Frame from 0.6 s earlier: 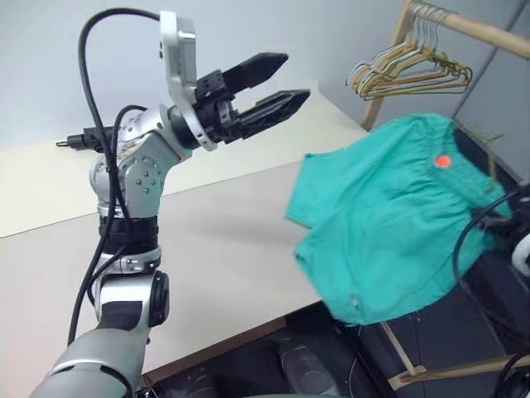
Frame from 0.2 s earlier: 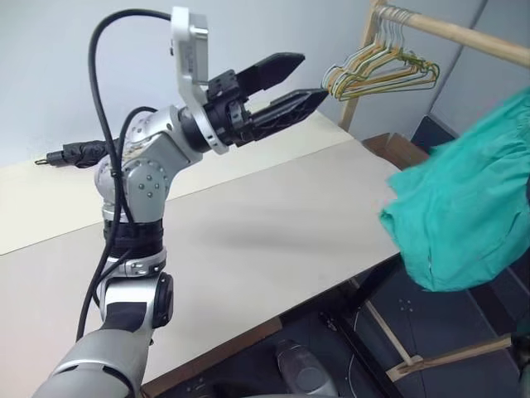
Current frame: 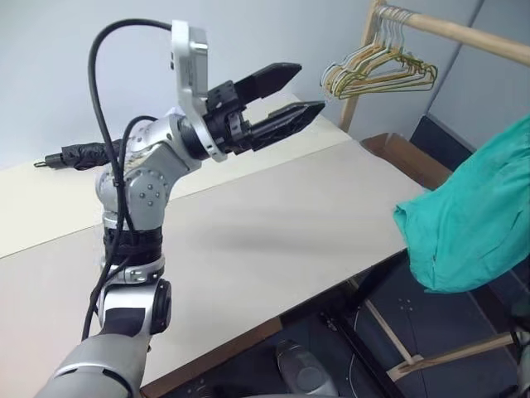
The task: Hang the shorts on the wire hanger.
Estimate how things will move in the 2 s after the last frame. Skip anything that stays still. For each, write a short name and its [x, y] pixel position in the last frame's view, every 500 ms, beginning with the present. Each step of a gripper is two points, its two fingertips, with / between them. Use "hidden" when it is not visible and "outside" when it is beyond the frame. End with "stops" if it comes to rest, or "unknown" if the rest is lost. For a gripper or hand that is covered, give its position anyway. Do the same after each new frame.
teal shorts: [482, 214] [475, 222] [470, 230] [464, 237] [460, 251]
left gripper: [301, 66]/[325, 104] [290, 67]/[313, 107] [269, 91]/[292, 130] [249, 114]/[271, 154] [224, 150]/[243, 187]

